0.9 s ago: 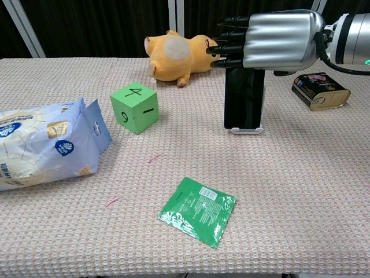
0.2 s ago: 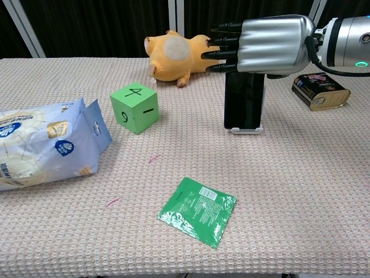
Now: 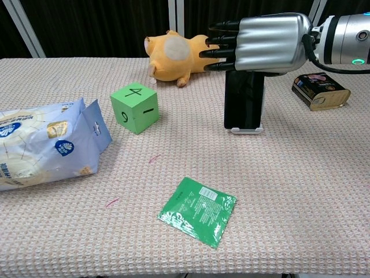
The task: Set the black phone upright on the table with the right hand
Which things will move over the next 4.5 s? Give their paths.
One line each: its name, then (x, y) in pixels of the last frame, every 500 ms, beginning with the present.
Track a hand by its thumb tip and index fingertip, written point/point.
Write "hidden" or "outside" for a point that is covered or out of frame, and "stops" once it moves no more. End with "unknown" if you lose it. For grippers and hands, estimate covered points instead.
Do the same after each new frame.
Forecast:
black phone: (245, 86) (244, 86) (242, 87) (240, 84) (245, 80) (255, 80) (255, 84) stops
silver five-fingered robot hand: (264, 74)/(204, 68) (261, 78)/(203, 73) (260, 78)/(216, 71) (259, 76)/(216, 67) (265, 72)/(221, 62) (275, 72)/(231, 63) (275, 76)/(231, 68) (275, 79)/(226, 71) (279, 77)/(214, 56) outside

